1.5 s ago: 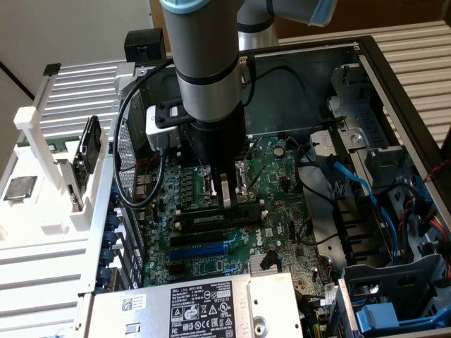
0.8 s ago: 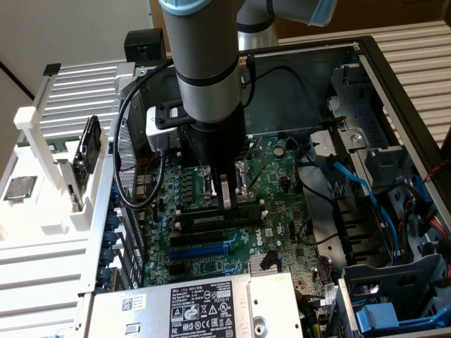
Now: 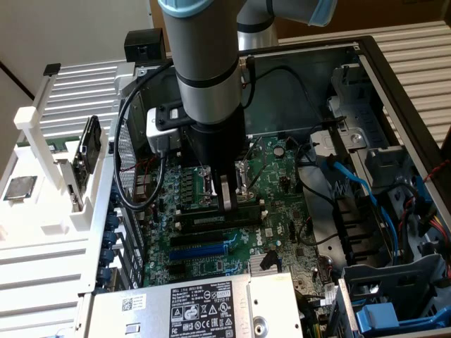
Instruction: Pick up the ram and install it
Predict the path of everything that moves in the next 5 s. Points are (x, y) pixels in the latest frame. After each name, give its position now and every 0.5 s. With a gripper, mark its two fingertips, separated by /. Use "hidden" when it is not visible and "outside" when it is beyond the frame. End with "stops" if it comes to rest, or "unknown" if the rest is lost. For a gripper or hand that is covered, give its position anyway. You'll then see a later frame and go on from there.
black robot gripper: (230, 218)/(229, 214) (230, 219)/(229, 212) (230, 220)/(228, 209) (230, 221)/(228, 207) (230, 222)/(228, 204) (230, 221)/(227, 202) (230, 219)/(227, 200) (230, 218)/(227, 199) (230, 217)/(227, 199) (229, 214)/(227, 202) (228, 212)/(227, 204)

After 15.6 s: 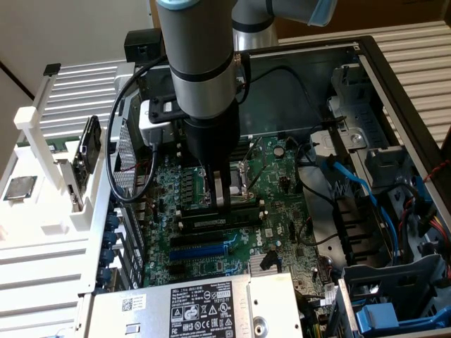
black robot gripper: (224, 214)/(223, 211) (223, 211)/(222, 207) (222, 206)/(222, 202) (222, 201)/(221, 198) (220, 201)/(221, 198) stops

